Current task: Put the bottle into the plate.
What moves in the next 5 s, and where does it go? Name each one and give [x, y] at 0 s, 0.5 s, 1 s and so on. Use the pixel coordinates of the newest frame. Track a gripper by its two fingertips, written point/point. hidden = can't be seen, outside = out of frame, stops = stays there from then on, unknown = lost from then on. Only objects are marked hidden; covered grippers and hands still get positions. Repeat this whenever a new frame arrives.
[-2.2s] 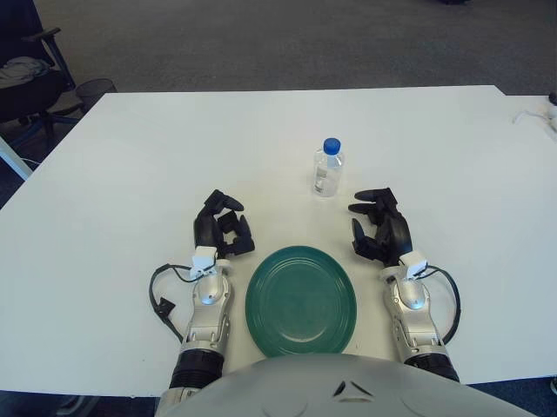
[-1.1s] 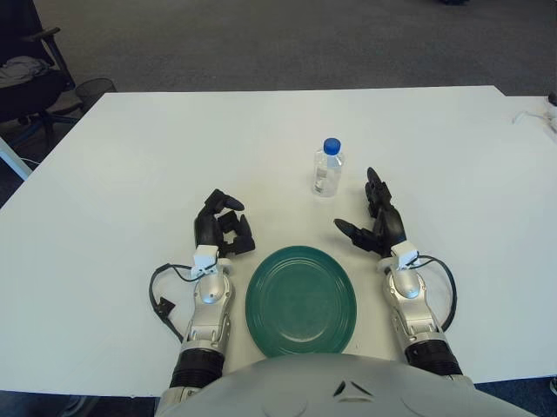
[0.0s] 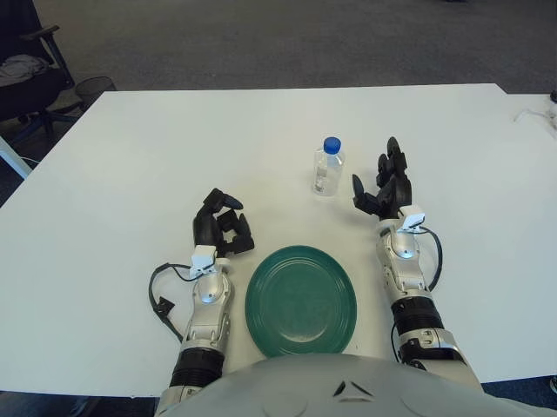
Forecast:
clear plastic bottle with blue cap: [328, 169] [328, 169] [328, 169] [328, 169] [328, 169] [328, 169] [328, 169] [324, 169] [318, 169] [311, 169] [314, 167]
right gripper: [354, 175]/[393, 137] [343, 177]/[378, 134] [336, 178]/[365, 128] [327, 180]/[354, 128] [318, 175]/[345, 129] [314, 172]/[342, 134] [313, 172]/[339, 138] [308, 174]/[334, 142] [303, 178]/[327, 144] [297, 183]/[321, 147] [303, 175]/[324, 149]

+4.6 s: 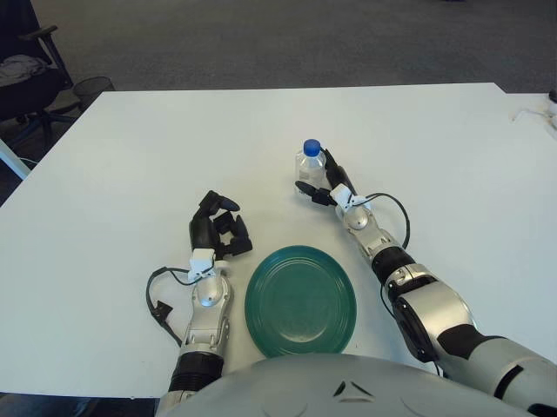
clear plastic bottle with blue cap: [310, 169] [315, 166] [317, 164] [319, 163] [319, 163] [325, 164] [327, 181] [319, 242] [309, 296] [296, 313] [293, 301]
right gripper: [296, 183]/[319, 148] [305, 174]/[325, 149] [310, 168]/[326, 152] [314, 166]/[321, 154] [315, 165]/[320, 154] [321, 171]/[324, 154] [325, 195]/[320, 162] [334, 260]/[302, 227] [337, 317]/[285, 282] [320, 333]/[275, 295] [312, 322]/[274, 286]

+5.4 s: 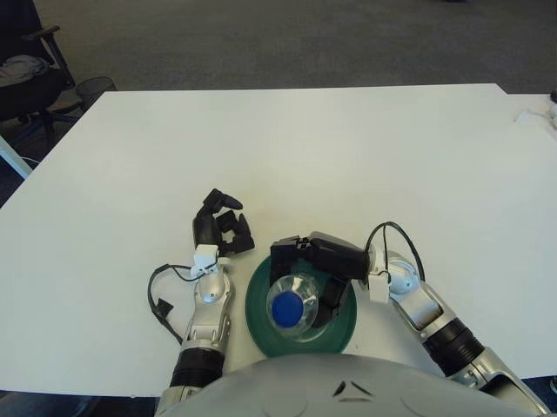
clear plastic bottle with blue cap: [292, 305] [286, 300] [283, 300] [278, 308] stops
right gripper: [315, 326]/[273, 289] [309, 327]/[264, 281] [307, 316]/[258, 271] [306, 311]/[254, 265] [305, 308]/[254, 261] [304, 299]/[254, 254] [331, 247]/[287, 197] [364, 189]/[348, 136] [383, 175]/[380, 130] [387, 179]/[380, 144] [384, 189]/[372, 166]

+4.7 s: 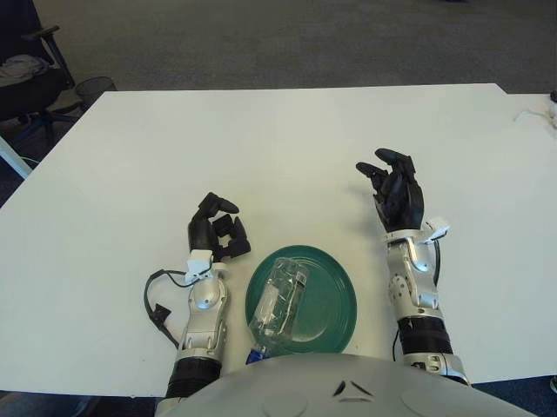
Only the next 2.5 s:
right gripper: [385, 183]/[376, 153] [384, 193]/[369, 175] [371, 198]/[359, 182] [364, 202]/[354, 186] [360, 200]/[353, 189] [359, 196]/[353, 189]

